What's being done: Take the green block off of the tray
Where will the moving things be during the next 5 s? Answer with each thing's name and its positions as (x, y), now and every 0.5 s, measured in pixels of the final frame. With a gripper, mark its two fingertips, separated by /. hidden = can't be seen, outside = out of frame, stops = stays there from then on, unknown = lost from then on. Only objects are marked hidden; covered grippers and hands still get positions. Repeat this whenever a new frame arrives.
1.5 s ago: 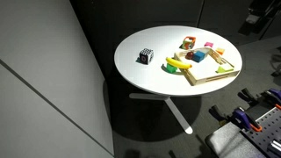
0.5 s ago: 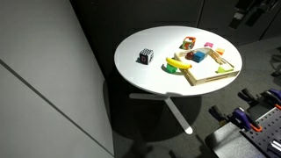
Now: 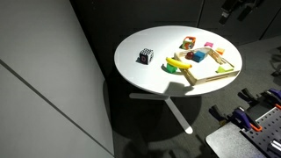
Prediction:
black robot gripper: (221, 23)/(240, 20) (217, 28)/(235, 24) (212, 32)/(230, 29) (212, 33)/(230, 29) (214, 35)/(232, 31) (214, 40)/(232, 37) (213, 47)/(230, 44) (212, 53)/(229, 51) (214, 55)/(230, 53) (216, 57)/(231, 54) (217, 60)/(231, 56)

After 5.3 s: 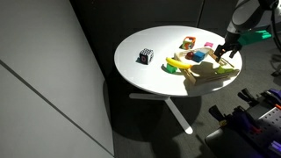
lime green block: (225, 70) (225, 70) (225, 70) (225, 70) (224, 70) (222, 70) (220, 68) (222, 62) (227, 57) (233, 55) (234, 55)
black robot gripper: (216, 61)/(231, 57) (216, 65)/(230, 60) (217, 67)/(230, 62) (217, 69)/(230, 64) (216, 71)/(229, 65) (215, 72)/(226, 66) (216, 68)/(225, 62) (218, 62)/(228, 56) (223, 56)/(233, 51) (227, 54)/(238, 49) (228, 55)/(239, 49)

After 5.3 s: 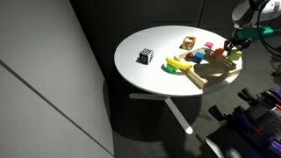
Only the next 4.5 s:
black robot gripper: (228, 55)/(239, 50) (230, 54)/(241, 49) (231, 54)/(243, 49) (228, 55)/(244, 54) (224, 58)/(241, 56) (223, 54)/(238, 52) (226, 50)/(240, 48) (229, 47)/(243, 45) (229, 44)/(243, 41) (229, 40)/(244, 37)

